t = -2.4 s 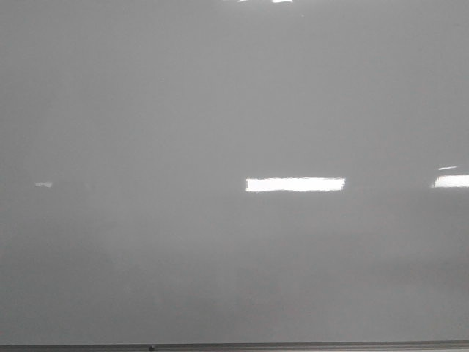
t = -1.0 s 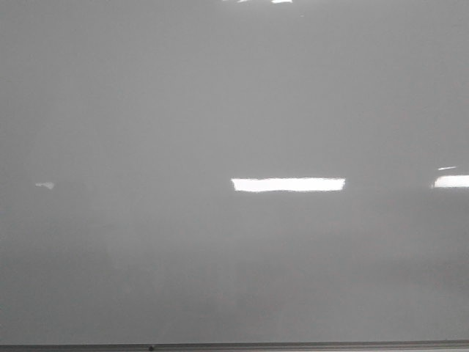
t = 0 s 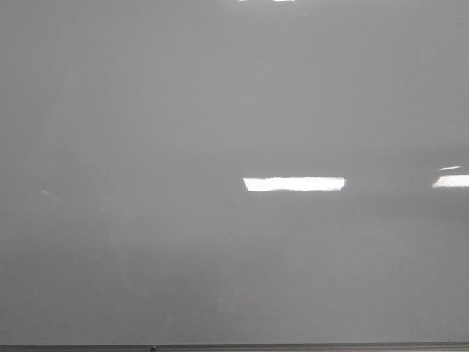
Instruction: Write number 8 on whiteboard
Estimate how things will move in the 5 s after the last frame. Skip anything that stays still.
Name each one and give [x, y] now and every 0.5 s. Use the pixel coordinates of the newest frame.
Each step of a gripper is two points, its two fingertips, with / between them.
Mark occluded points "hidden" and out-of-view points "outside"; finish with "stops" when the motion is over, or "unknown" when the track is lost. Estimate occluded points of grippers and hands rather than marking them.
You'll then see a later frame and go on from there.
robot's left gripper: outside outside outside outside outside outside outside outside [28, 125]/[34, 129] [143, 117]/[144, 126] [167, 92]/[168, 101]
robot's right gripper: outside outside outside outside outside outside outside outside outside [417, 10]/[425, 10] [191, 1]/[222, 6]

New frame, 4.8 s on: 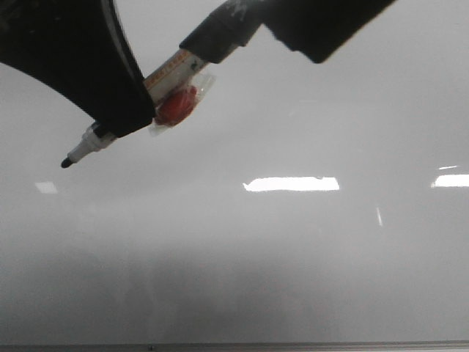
whiteboard marker with red attachment: [164, 83] [162, 84] [167, 79] [209, 76] [273, 87] [226, 72] [207, 84] [208, 125] [230, 168] [223, 141] [217, 112]
robot's left gripper: [170, 91]/[171, 100] [167, 92]/[169, 101] [176, 85]/[177, 93] [149, 47]/[158, 62] [18, 71]/[28, 76] outside outside stops
robot's right gripper: [260, 10]/[280, 16] [166, 42]/[198, 41] [173, 59]/[185, 58] [237, 51]/[245, 53] [296, 72]/[309, 75] [226, 56]/[240, 62] [217, 77]/[231, 81] [221, 118]/[234, 120] [243, 170]/[256, 171] [196, 155]/[210, 155] [233, 107]/[246, 110]

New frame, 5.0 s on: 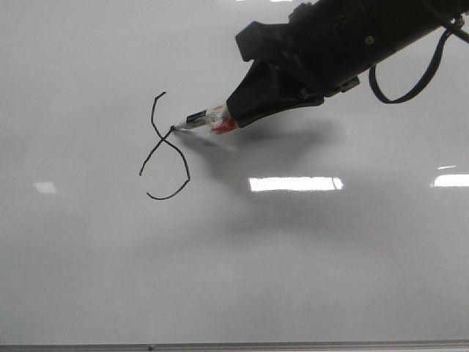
whiteboard marker with red attachment: [217, 114] [213, 73] [158, 65] [45, 125] [44, 96] hidden hidden hidden hidden hidden hidden
robot's left gripper: outside outside outside [52, 107]/[36, 160] [53, 116]/[49, 130] outside/[0, 92] outside outside outside outside outside
robot's right gripper: [231, 109]/[245, 111] [226, 69]/[239, 72] [174, 56]/[186, 53] [60, 112]/[71, 95] [54, 78]/[66, 62] outside outside outside stops

